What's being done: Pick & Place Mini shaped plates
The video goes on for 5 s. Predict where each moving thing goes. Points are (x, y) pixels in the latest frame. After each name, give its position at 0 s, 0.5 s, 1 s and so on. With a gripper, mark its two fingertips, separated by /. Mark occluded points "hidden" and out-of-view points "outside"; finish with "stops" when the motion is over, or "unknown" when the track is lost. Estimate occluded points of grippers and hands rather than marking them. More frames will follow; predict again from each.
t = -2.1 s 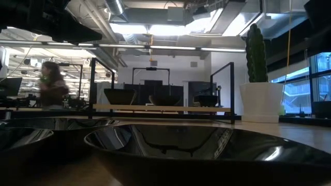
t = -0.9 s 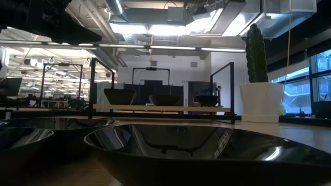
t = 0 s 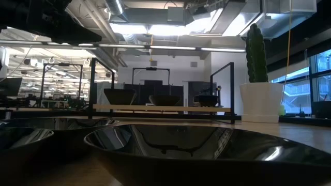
small black square dish: hidden hidden hidden (244, 39) (195, 44) (196, 70) (201, 88) (205, 94) (208, 95) (211, 96) (211, 97)
robot's right gripper: outside outside outside (254, 32)/(254, 32) (201, 44)/(201, 44) (203, 73)/(203, 72) (205, 90)/(205, 90) (206, 91)/(206, 91) (209, 92)/(209, 92) (215, 94)/(214, 91) (205, 73)/(204, 70)

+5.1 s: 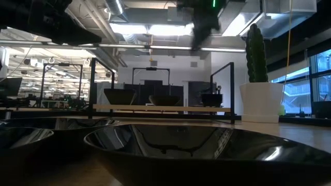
robot's left gripper: (101, 40)/(101, 40) (101, 41)/(101, 41) (101, 41)/(101, 41) (103, 34)/(103, 34) outside outside outside outside outside outside outside
robot's right gripper: (193, 57)/(193, 56) outside outside outside (259, 1)/(258, 2) (259, 5)/(258, 6) stops

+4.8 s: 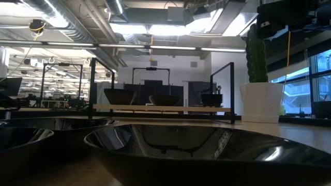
deep black mini bowl: hidden hidden hidden hidden hidden (121, 20) (123, 61) (122, 77) (121, 82) (120, 93) (120, 95)
robot's left gripper: outside outside outside outside outside (124, 21)/(124, 21) (126, 62)/(126, 62) (121, 75)/(121, 75) (121, 76)/(120, 76) (121, 75)/(119, 76) (125, 63)/(123, 61)

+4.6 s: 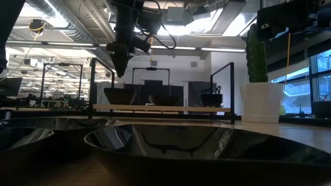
black heart-shaped plate: (46, 144) (46, 144) (46, 144) (46, 144) (46, 144) (46, 144) (45, 139) (86, 91) (157, 45) (167, 73) (167, 92)
robot's left gripper: (121, 75)/(119, 76) (132, 50)/(129, 47) (110, 14)/(110, 14) (100, 50)/(98, 50) (117, 108)/(105, 107) (105, 136)/(70, 138) (100, 141)/(78, 142) (103, 89)/(103, 89) (163, 35)/(163, 35) (162, 78)/(162, 78) (164, 85)/(164, 85)

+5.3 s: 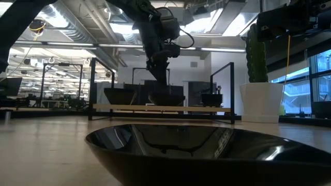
robot's left gripper: (164, 85)/(164, 85) (160, 66)/(160, 66) (133, 2)/(133, 2) (109, 21)/(109, 21) (109, 31)/(109, 31) (109, 34)/(109, 34) (109, 36)/(109, 36) (109, 36)/(109, 36) (109, 38)/(109, 37) stops
robot's right gripper: (260, 15)/(259, 15) (260, 16)/(259, 16) (260, 16)/(259, 16) (260, 12)/(259, 13) (274, 36)/(272, 37) outside outside outside outside outside outside

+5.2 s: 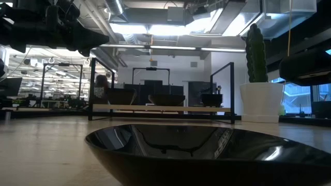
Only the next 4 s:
small black square dish: hidden hidden (325, 100) (218, 59) (202, 71) (208, 87) (214, 84) (218, 87) (216, 96)
robot's right gripper: outside outside outside (220, 58)/(220, 58) (205, 68)/(204, 68) (209, 84)/(209, 84) (214, 79)/(214, 79) (218, 83)/(218, 83) (215, 83)/(214, 84)

